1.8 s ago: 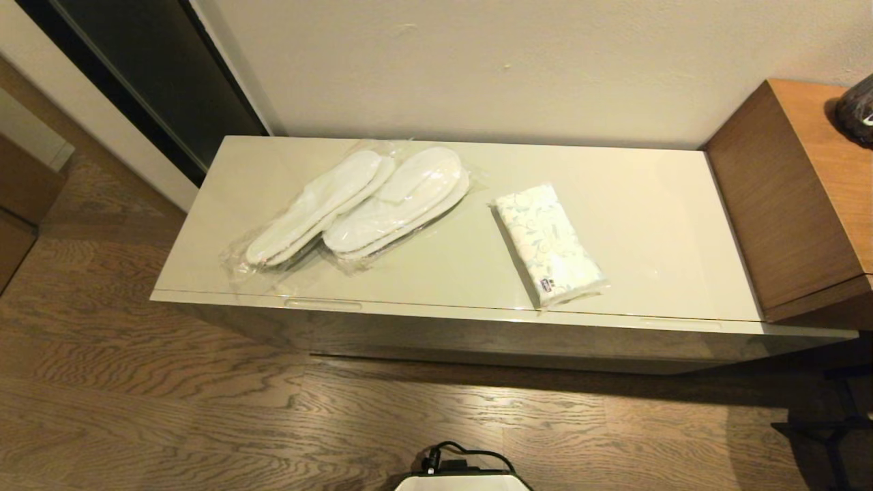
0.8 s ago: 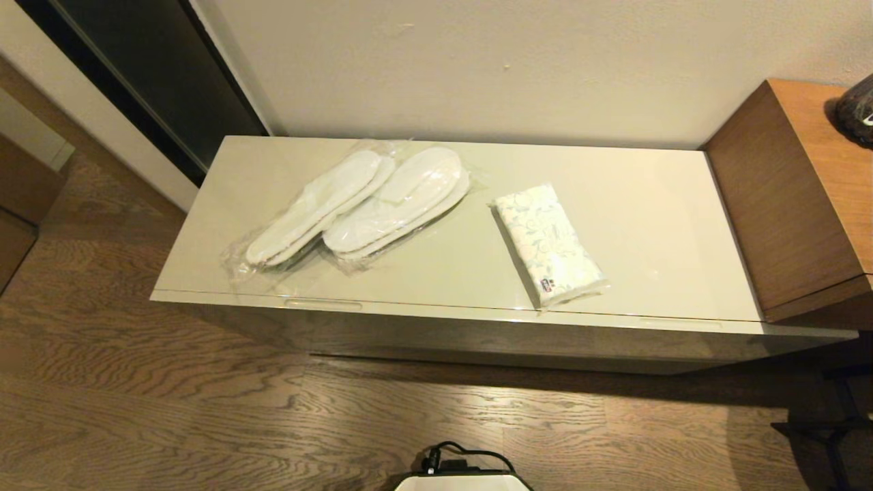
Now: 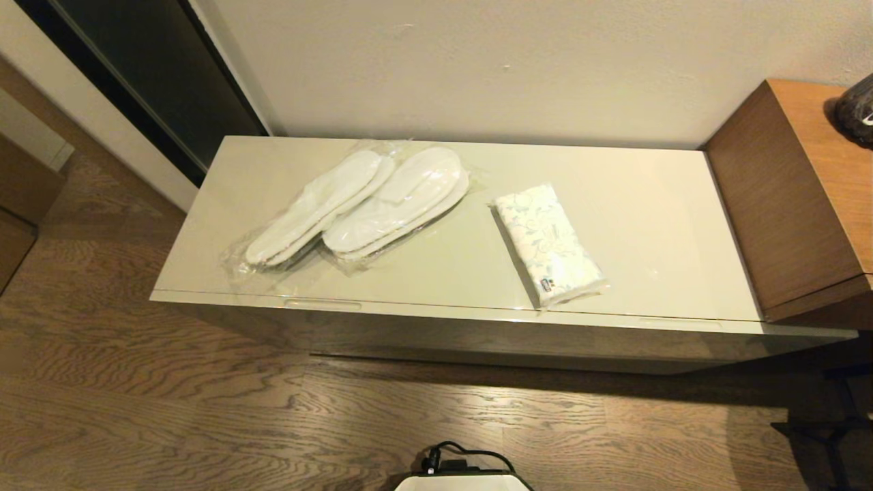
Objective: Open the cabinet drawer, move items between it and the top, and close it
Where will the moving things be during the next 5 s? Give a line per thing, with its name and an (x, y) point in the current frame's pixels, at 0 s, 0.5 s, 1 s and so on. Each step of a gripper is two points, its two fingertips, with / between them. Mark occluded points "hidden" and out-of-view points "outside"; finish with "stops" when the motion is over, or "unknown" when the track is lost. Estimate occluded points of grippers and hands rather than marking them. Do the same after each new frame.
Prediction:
glossy beige cabinet drawer: (477, 330) (477, 330) (477, 330) (477, 330) (477, 332) (476, 339) (475, 348) (475, 354) (475, 357) (474, 360) (475, 346)
robot's right gripper: outside (815, 340)/(818, 340) (708, 322)/(709, 322) (683, 326)/(684, 327) (673, 336)/(675, 336) (668, 357)/(670, 358) (673, 390)/(675, 391) (690, 389)/(691, 390) (688, 401)/(689, 402) (680, 420)/(682, 421) (678, 355)/(679, 356)

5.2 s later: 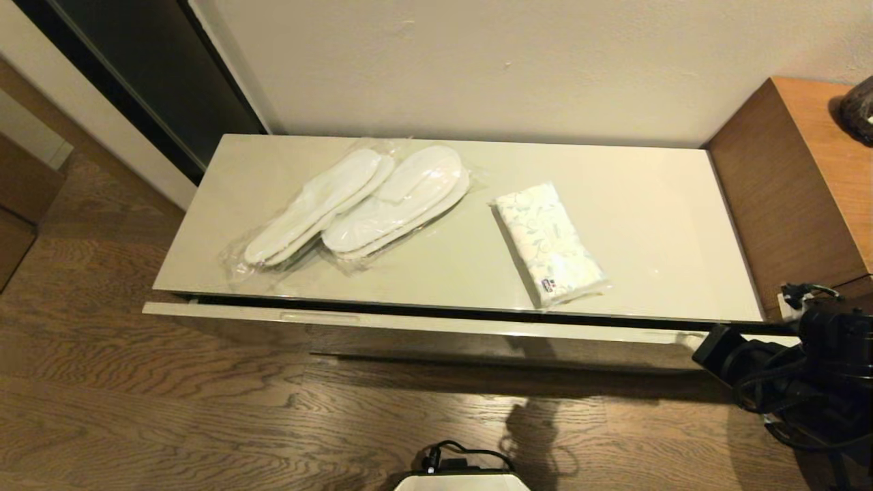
glossy beige cabinet drawer: (476, 337) (477, 332) (477, 331) (477, 330) (477, 330) (477, 331) (476, 349) (476, 382) (477, 401) stops
robot's right gripper: (679, 343)/(681, 344) (676, 329)/(677, 330) (671, 364)/(672, 365) (678, 340)/(679, 341) (673, 309)/(674, 310) (672, 345)/(674, 347) (680, 387)/(682, 388) (722, 413)/(724, 414) (726, 356)/(728, 358) (735, 364)/(737, 365) (740, 369)/(742, 370)

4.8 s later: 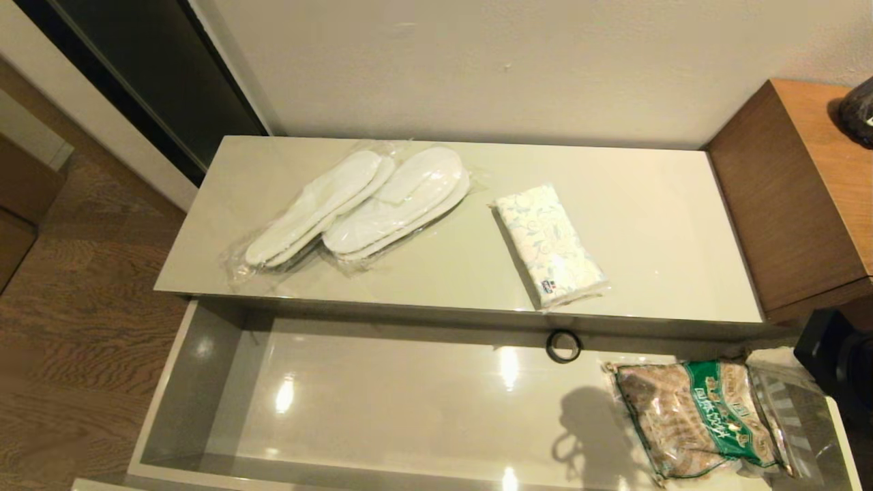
white tissue pack: (548, 245) (548, 245) (548, 245) (548, 245) (548, 245) (548, 245) (548, 245) (542, 243) (530, 237) (535, 242) (540, 248)
robot's right gripper: (743, 367)/(745, 368) (733, 366)/(735, 367) (683, 329)/(684, 330) (633, 288)/(635, 289) (597, 277)/(625, 301) (577, 264)/(614, 298) (561, 264)/(603, 300) (546, 257)/(588, 293) (551, 269)/(567, 283) (559, 279)/(560, 280) (568, 279)/(570, 280)

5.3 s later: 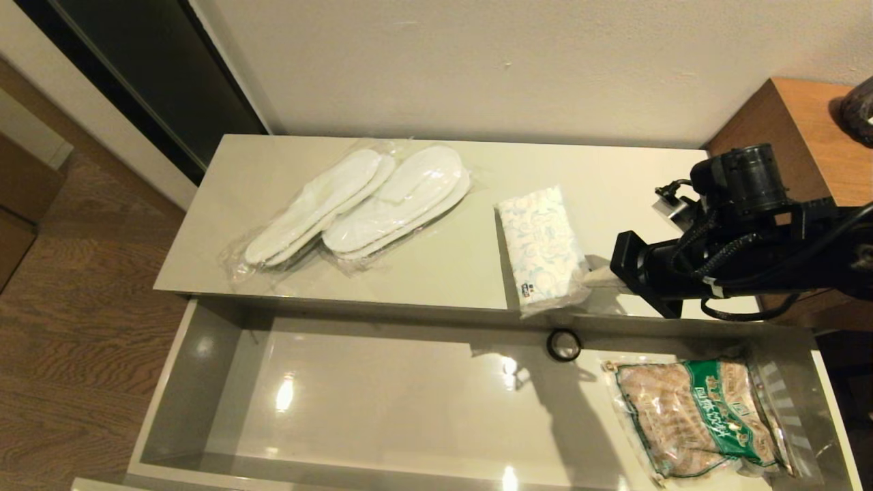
white tissue pack: (543, 251) (581, 292) (583, 350) (555, 423) stops
robot's right gripper: (582, 287)/(583, 288) (635, 321)/(636, 323) (729, 384)/(730, 386) (814, 465)/(815, 466) (833, 466)/(834, 468) (770, 302)/outside outside outside outside outside outside

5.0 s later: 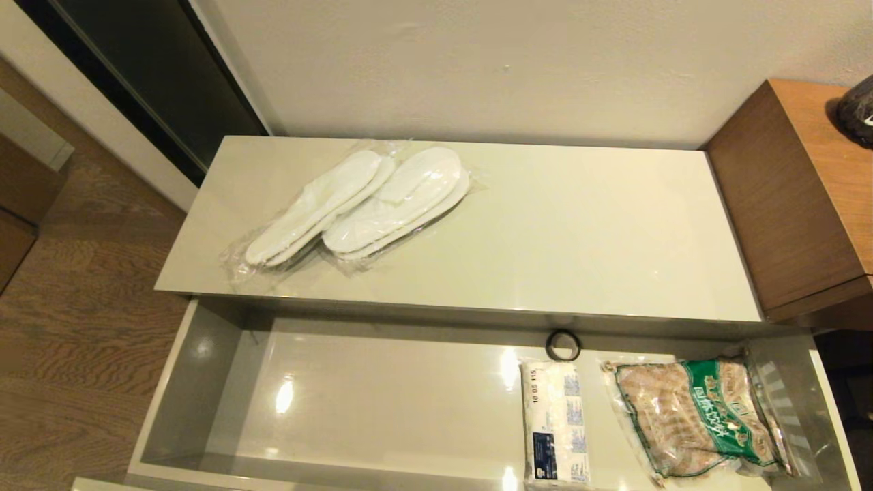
robot's left gripper: outside outside outside outside (124, 317)/(128, 318) (214, 254)/(250, 278) (237, 237)/(285, 274) (257, 212)/(305, 254) (260, 213)/(298, 251) (268, 228)/(274, 233) (225, 239)/(233, 244)

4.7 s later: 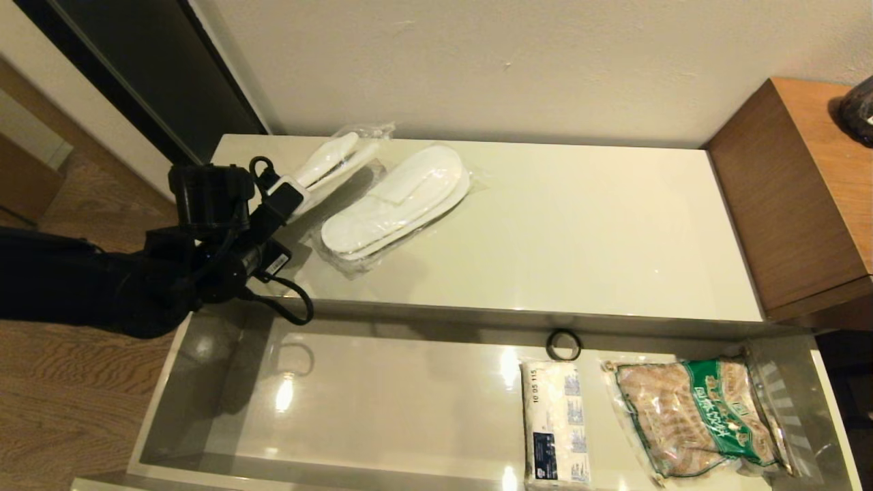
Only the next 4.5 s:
wrapped white slippers: (312, 187) (319, 262) (327, 332) (342, 363) (356, 394) (366, 420) (356, 424) (346, 429) stops
robot's left gripper: (254, 229)/(260, 233) (197, 257)/(205, 263) (201, 390)/(205, 400) (254, 415)/(257, 424) (295, 426)/(298, 434) (286, 436)/(292, 456) (291, 408)/(310, 459) (309, 281)/(356, 322) (315, 223)/(363, 269) (342, 223)/(384, 271)

